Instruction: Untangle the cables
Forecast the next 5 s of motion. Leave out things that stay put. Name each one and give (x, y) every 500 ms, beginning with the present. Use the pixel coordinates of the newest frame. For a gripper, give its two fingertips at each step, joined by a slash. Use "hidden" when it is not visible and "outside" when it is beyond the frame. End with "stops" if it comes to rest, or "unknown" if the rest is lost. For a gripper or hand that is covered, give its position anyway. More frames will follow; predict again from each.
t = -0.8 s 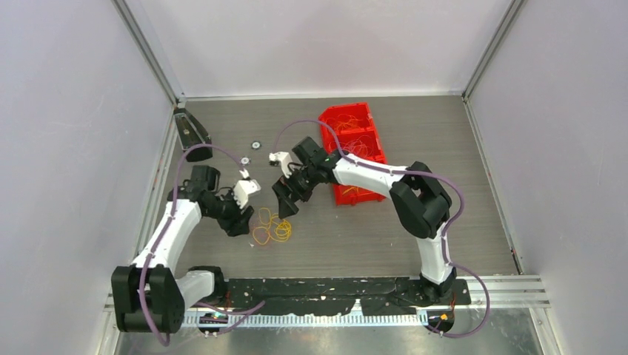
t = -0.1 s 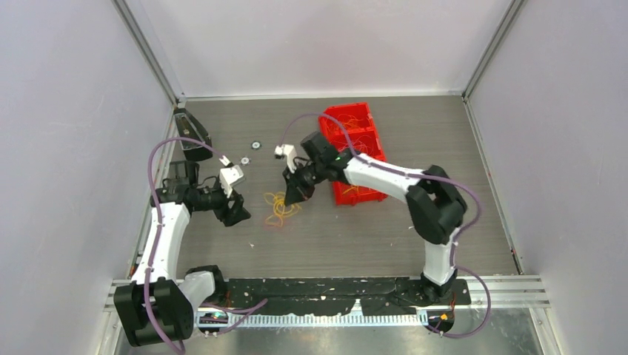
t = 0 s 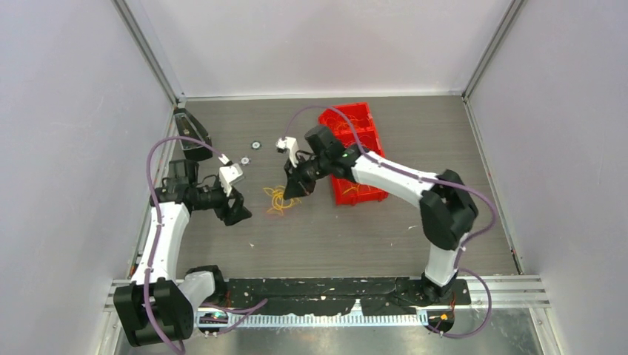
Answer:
yellow cable: (281, 200) (279, 174) (285, 143) (318, 94) (359, 59) (362, 107) (364, 154) (364, 180) stops
thin pink cable: (276, 212) (279, 195) (279, 180) (269, 182) (250, 204) (250, 204) (250, 204) (250, 204) (258, 203) (281, 192) (296, 181)
robot's left gripper: (242, 197)/(252, 213) (257, 181)/(267, 204) (265, 193)/(265, 193) (248, 189)/(248, 189) (234, 200)/(234, 200) (233, 199)/(234, 199) (233, 197)/(234, 197) (234, 197)/(234, 197) (244, 198)/(245, 199) (270, 179)/(271, 179) (285, 169)/(285, 170)
robot's right gripper: (285, 198)/(285, 197) (279, 178)/(279, 177) (296, 125)/(296, 124) (335, 73)/(336, 72) (371, 61)/(372, 61) (377, 128)/(378, 127) (374, 170)/(375, 170) (370, 184)/(371, 183) (362, 178)/(373, 161) (328, 178)/(339, 154) (287, 188)/(296, 164)

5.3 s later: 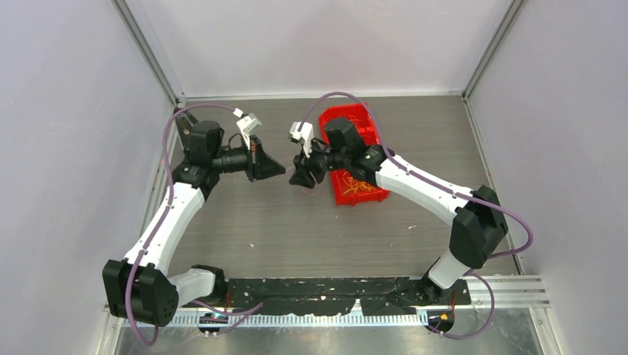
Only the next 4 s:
thin pink cable: (302, 181) (333, 158) (348, 151) stops
robot's left gripper: (286, 169)/(286, 169) (278, 176)/(284, 181) (271, 183)/(281, 190) (265, 189)/(276, 196) (265, 185)/(276, 192) (264, 185)/(274, 192) (255, 182)/(267, 188) (240, 164)/(261, 175) (227, 153)/(252, 164)
robot's right gripper: (290, 182)/(295, 171) (318, 154)/(318, 153) (347, 135)/(347, 134) (352, 151)/(353, 144) (351, 148)/(356, 128) (333, 141)/(341, 129) (346, 155)/(351, 149) (346, 145)/(360, 129) (398, 127)/(425, 117)

